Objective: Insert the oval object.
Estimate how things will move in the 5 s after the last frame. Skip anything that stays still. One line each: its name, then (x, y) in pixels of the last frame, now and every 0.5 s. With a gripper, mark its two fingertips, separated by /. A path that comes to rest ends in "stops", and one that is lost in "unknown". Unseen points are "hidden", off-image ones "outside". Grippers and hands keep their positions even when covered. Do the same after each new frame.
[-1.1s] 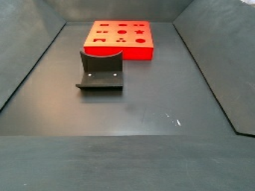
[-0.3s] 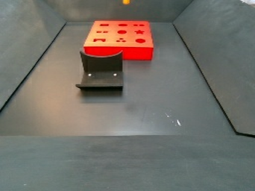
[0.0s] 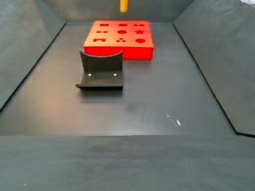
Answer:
yellow oval peg: (124, 2) (125, 8) (119, 8) (119, 9) (121, 9) (122, 10) (121, 11) (121, 12) (123, 13) stops
robot gripper: outside (129, 0)/(121, 0) (123, 2)/(116, 0) (122, 4)/(117, 1) (123, 4)/(119, 2) (123, 5)/(120, 3) (122, 6)/(120, 3) (122, 7)/(120, 4) (123, 8)/(122, 6) stops

